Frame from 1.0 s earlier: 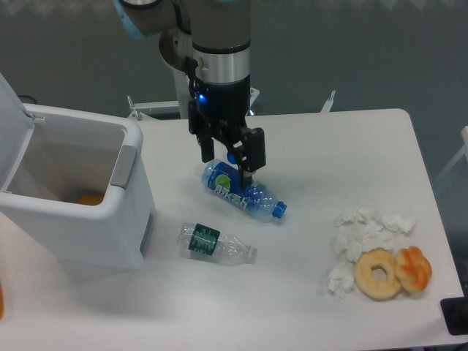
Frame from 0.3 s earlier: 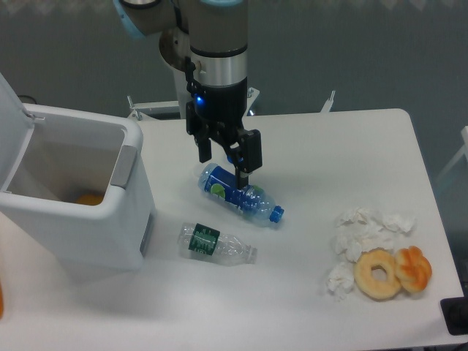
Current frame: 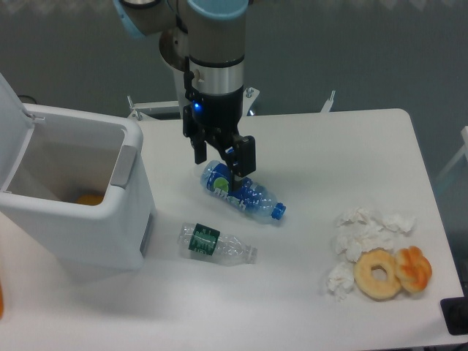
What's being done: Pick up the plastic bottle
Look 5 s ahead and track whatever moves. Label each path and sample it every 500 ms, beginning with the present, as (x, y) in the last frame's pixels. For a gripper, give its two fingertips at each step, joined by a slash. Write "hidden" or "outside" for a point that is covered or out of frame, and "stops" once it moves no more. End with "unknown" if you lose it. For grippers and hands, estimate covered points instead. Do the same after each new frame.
gripper: (229, 188)/(200, 163) (222, 188)/(196, 160) (217, 185)/(205, 153) (219, 179)/(217, 145) (220, 194)/(223, 158) (222, 191)/(228, 155) (221, 186)/(227, 151) (220, 191)/(225, 157) (220, 196)/(224, 161) stops

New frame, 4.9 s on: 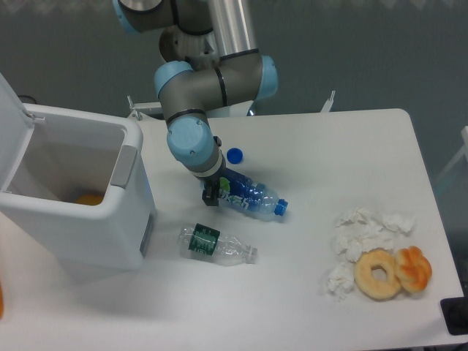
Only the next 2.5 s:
blue plastic bottle with blue cap: (243, 192) (245, 193) (249, 196) (262, 200) (283, 199) (294, 196)
gripper: (220, 194)/(223, 160) (219, 195)/(220, 164) (221, 199)/(221, 171) (228, 209)/(226, 180) (257, 209)/(248, 180) (261, 209)/(246, 180)

